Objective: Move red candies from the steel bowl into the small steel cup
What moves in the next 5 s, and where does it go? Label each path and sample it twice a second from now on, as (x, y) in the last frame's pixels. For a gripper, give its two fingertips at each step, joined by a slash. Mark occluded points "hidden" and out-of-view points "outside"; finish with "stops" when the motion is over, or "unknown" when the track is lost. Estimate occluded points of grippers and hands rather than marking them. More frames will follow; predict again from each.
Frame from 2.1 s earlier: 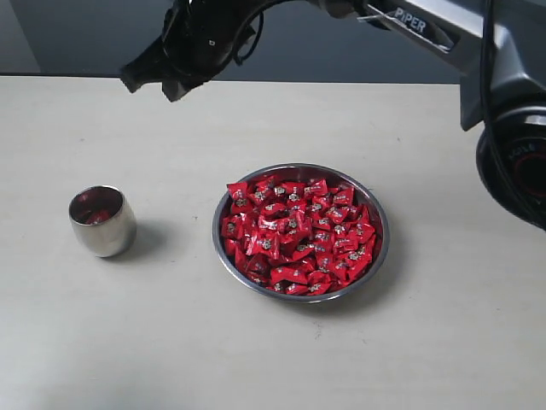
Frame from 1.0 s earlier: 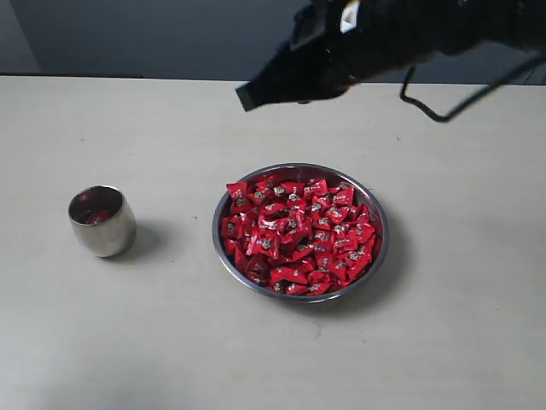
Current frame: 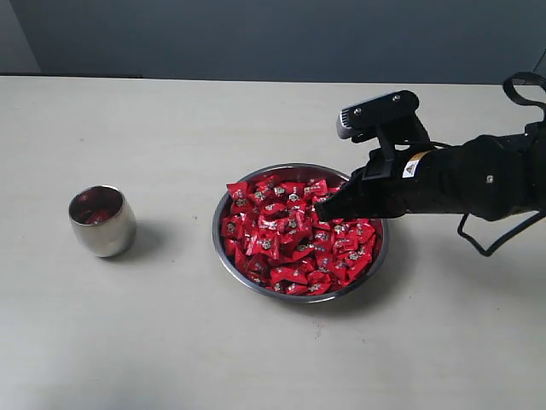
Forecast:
robot's right gripper: (346, 193)/(346, 193) (323, 208)/(323, 208) (278, 227)/(278, 227) (263, 240)/(263, 240) (265, 220)/(265, 220) (256, 242)/(256, 242) (274, 237)/(274, 237) (270, 247)/(273, 247) (264, 251)/(287, 249) (260, 254)/(283, 255) (254, 247)/(277, 249)

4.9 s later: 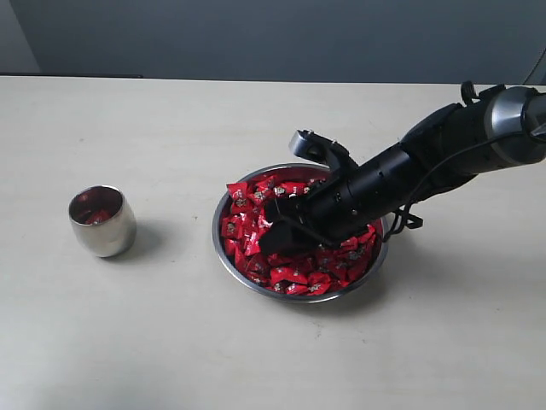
red wrapped candy: (257, 243) (256, 242) (255, 241) (261, 225) (267, 209) (275, 189) (278, 169) (250, 153) (167, 152) (95, 185) (89, 193)
robot's right gripper: (256, 250)/(279, 252) (252, 246)/(272, 249) (261, 244)/(262, 244) (265, 241)/(265, 241) (268, 212)/(268, 212) (277, 185)/(278, 185) (284, 177)/(284, 177) (259, 149)/(260, 149) (179, 147)/(179, 147) (90, 186)/(90, 186) (88, 191)/(89, 191)

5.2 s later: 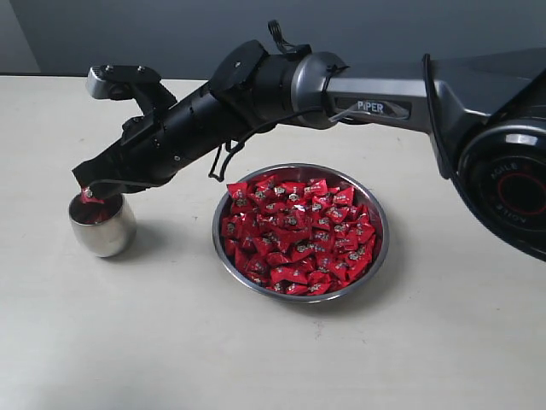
red wrapped candy: (90, 194) (99, 214) stops
robot's right gripper: (90, 191)/(90, 191) (78, 194)/(104, 187) (83, 196)/(109, 189) (102, 197)/(103, 196) (181, 177)/(181, 177) (238, 180)/(238, 180) (235, 182)/(240, 177) (229, 193)/(245, 181) (230, 196)/(247, 185) (227, 197)/(244, 186) (221, 198)/(247, 183)

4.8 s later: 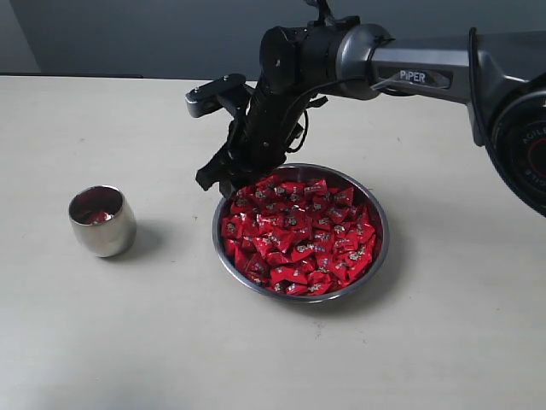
robot's right gripper: (222, 196)/(247, 181) (222, 204)/(247, 190) (237, 211)/(261, 196) (235, 208)/(260, 193) (236, 217)/(261, 202) (241, 219)/(264, 206) (247, 213)/(263, 204) (253, 207)/(262, 201) (252, 206)/(262, 200) (252, 178)/(263, 172) (267, 185)/(278, 180)

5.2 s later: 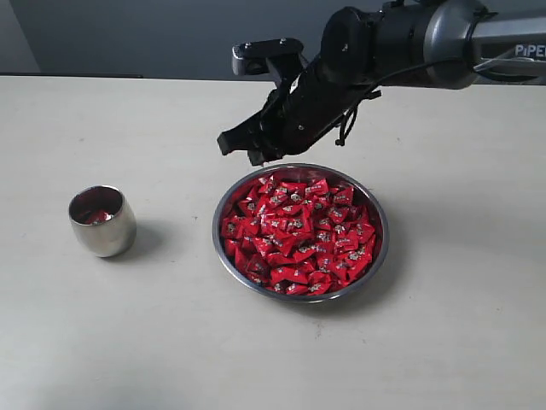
robot's right gripper: (248, 161)/(259, 158) (195, 139)/(207, 137) (132, 140)/(144, 138) (71, 185)/(83, 183) (73, 195)/(85, 192) (72, 195)/(84, 192) (73, 184)/(84, 177) (81, 194)/(92, 186) (76, 193)/(86, 184) (78, 199)/(88, 191) (71, 206)/(95, 187)

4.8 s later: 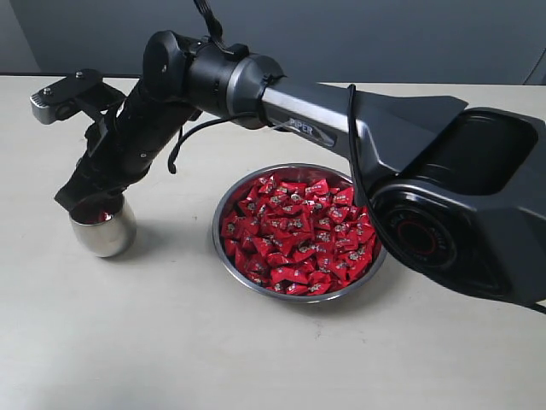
robot's right gripper: (78, 200)/(88, 192) (70, 205)/(95, 186) (115, 103)/(115, 103) (171, 72)/(171, 72) (309, 126)/(309, 126) (326, 156)/(326, 156) (320, 182)/(320, 182) (313, 174)/(313, 174) (299, 192)/(321, 189) (297, 196)/(319, 197) (298, 200)/(320, 203)

